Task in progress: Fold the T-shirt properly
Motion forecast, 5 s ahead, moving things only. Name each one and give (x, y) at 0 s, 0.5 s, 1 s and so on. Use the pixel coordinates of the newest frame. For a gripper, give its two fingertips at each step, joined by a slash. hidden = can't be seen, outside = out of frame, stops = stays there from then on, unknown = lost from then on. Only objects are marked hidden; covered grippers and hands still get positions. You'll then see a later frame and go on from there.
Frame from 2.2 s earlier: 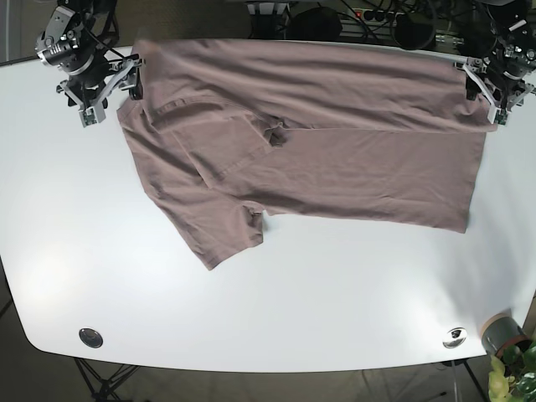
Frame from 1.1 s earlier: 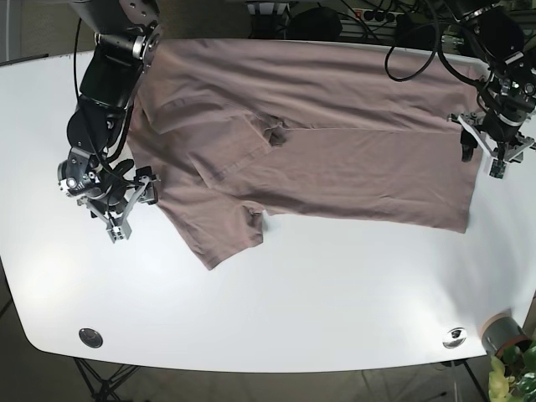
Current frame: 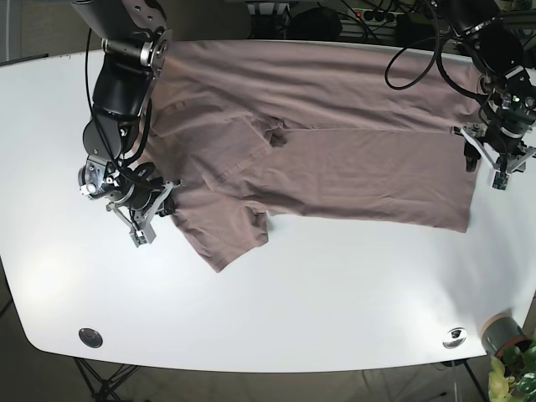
dusty pink T-shirt: (301, 139) (290, 148) (282, 154) (276, 158) (278, 161) (285, 172) stops
robot's left gripper: (493, 180)/(472, 175) (487, 214)/(459, 215) (463, 233)/(431, 237) (449, 235)/(423, 238) (432, 236)/(432, 236) (454, 253)/(453, 253) (462, 238)/(461, 238) (468, 222)/(467, 222) stops
robot's right gripper: (167, 207)/(165, 208) (154, 223)/(152, 224) (150, 226)/(149, 227) (154, 227)/(153, 228) (155, 228)/(153, 228) (140, 246)/(138, 247) (119, 231)/(117, 232) (141, 224)/(118, 232) (174, 246)/(143, 252) (178, 239)/(157, 242) (164, 242)/(162, 242)

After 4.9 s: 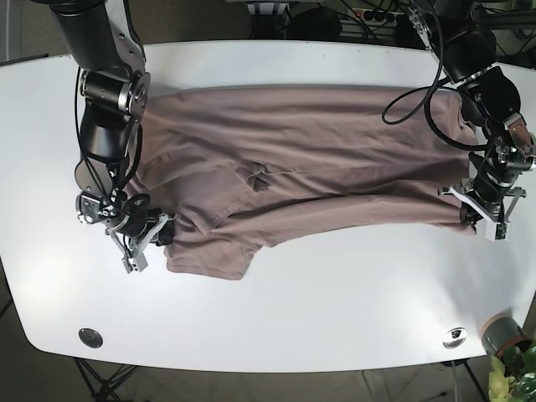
dusty pink T-shirt: (285, 169) (281, 174) (279, 160) (273, 150) (272, 148) (272, 148) (272, 148) (272, 148) (270, 148) (268, 145) (263, 145)
robot's left gripper: (467, 225)/(466, 225) (468, 233)/(467, 233) (467, 211)/(466, 211) (455, 168)/(453, 168) (468, 184)/(445, 179) (440, 181)/(418, 173) (439, 173)/(418, 165) stops
robot's right gripper: (169, 239)/(167, 239) (137, 244)/(135, 245) (118, 212)/(116, 212) (126, 173)/(121, 174) (140, 183)/(106, 194) (152, 215)/(122, 221) (182, 203)/(153, 210) (185, 206)/(183, 206) (141, 197)/(139, 197) (128, 155)/(126, 156) (128, 147)/(92, 153)

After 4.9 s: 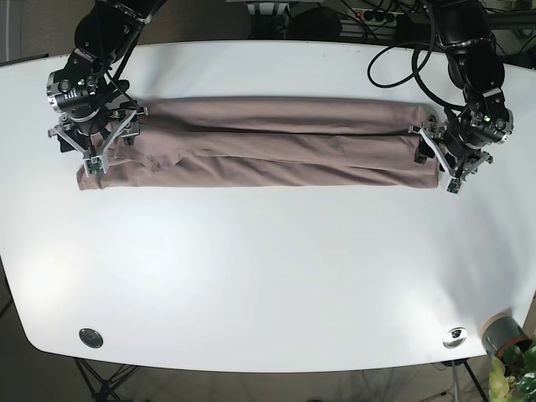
dusty pink T-shirt: (262, 143) (264, 153) (266, 162) (268, 172) (270, 172) (271, 172) (271, 172) (269, 172) (254, 172) (243, 172) (232, 172)
robot's left gripper: (440, 171)/(419, 163) (424, 195)/(401, 184) (413, 161)/(393, 153) (428, 189)/(408, 182) (454, 215)/(423, 206) (464, 182)/(437, 182) (458, 181)/(433, 182) (440, 181)/(438, 181) (388, 200)/(385, 199) (317, 195)/(314, 194) (305, 189)/(303, 187)
robot's right gripper: (128, 144)/(93, 150) (157, 151)/(127, 160) (175, 145)/(148, 153) (185, 167)/(158, 173) stops

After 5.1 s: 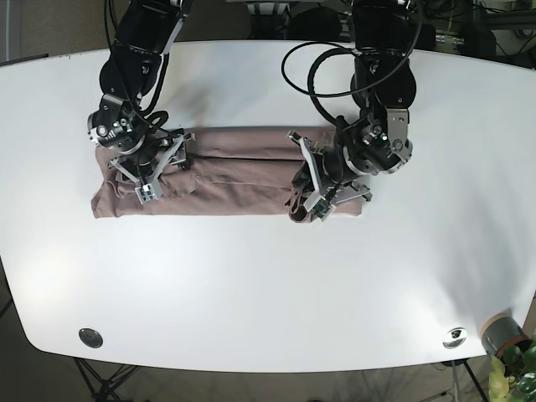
dusty pink T-shirt: (229, 173) (229, 173) (229, 173) (229, 173) (229, 173) (229, 173) (229, 173) (229, 173) (224, 174) (228, 182) (259, 184)
robot's left gripper: (298, 190)/(296, 188) (298, 197)/(283, 186) (291, 216)/(270, 196) (343, 203)/(331, 196) (335, 188)/(334, 187) (340, 182)/(339, 181) (342, 193)/(341, 192) (337, 180)/(337, 180) (334, 183)/(333, 183) (326, 182)/(326, 182) (315, 179)/(315, 178)
robot's right gripper: (184, 169)/(158, 176) (185, 169)/(158, 176) (185, 172)/(158, 179) (159, 203)/(129, 208) (101, 207)/(73, 201) (104, 191)/(81, 180) (126, 196)/(104, 185) (131, 187)/(114, 178) (122, 179)/(119, 178) (153, 199)/(148, 199) (239, 203)/(235, 205)

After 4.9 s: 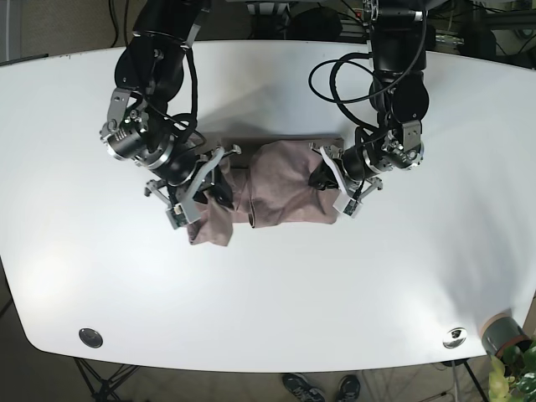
dusty pink T-shirt: (258, 184) (265, 185) (270, 184) (273, 183) (275, 181) (277, 178) (281, 176) (292, 171) (294, 173) (292, 179) (289, 182)
robot's left gripper: (316, 179)/(316, 179) (315, 178)/(315, 178) (315, 178)/(315, 178) (315, 178)/(315, 178) (329, 182)/(329, 182) (412, 197)/(412, 197) (430, 183)/(429, 183) (396, 186)/(395, 186) (350, 193)/(344, 190) (355, 181)/(341, 173) (366, 191)/(352, 184)
robot's right gripper: (225, 200)/(220, 202) (265, 206)/(261, 208) (289, 198)/(285, 200) (319, 195)/(289, 206) (310, 193)/(281, 205) (312, 185)/(284, 196) (331, 188)/(305, 198) (327, 210)/(299, 221) (283, 217)/(269, 221) (266, 221)/(254, 222) (258, 222)/(246, 224)

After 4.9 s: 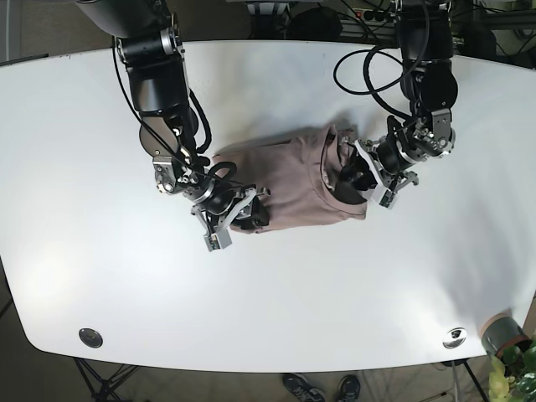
dusty pink T-shirt: (290, 181) (284, 184) (283, 185) (282, 184) (283, 188) (285, 186) (296, 185) (308, 187) (308, 187) (336, 186) (405, 183)
robot's left gripper: (362, 188)/(349, 181) (367, 203)/(353, 194) (358, 163)/(344, 154) (348, 151)/(335, 142) (352, 175)/(339, 166) (357, 212)/(344, 205) (348, 247)/(336, 240) (352, 251)/(338, 242) (333, 228)/(301, 214) (328, 197)/(298, 188) (427, 193)/(397, 187)
robot's right gripper: (259, 221)/(247, 223) (256, 236)/(243, 239) (238, 253)/(225, 256) (231, 245)/(219, 245) (221, 228)/(209, 229) (222, 189)/(210, 192) (252, 159)/(240, 163) (272, 151)/(260, 157) (239, 167)/(226, 170) (219, 171)/(207, 173) (220, 174)/(207, 175)

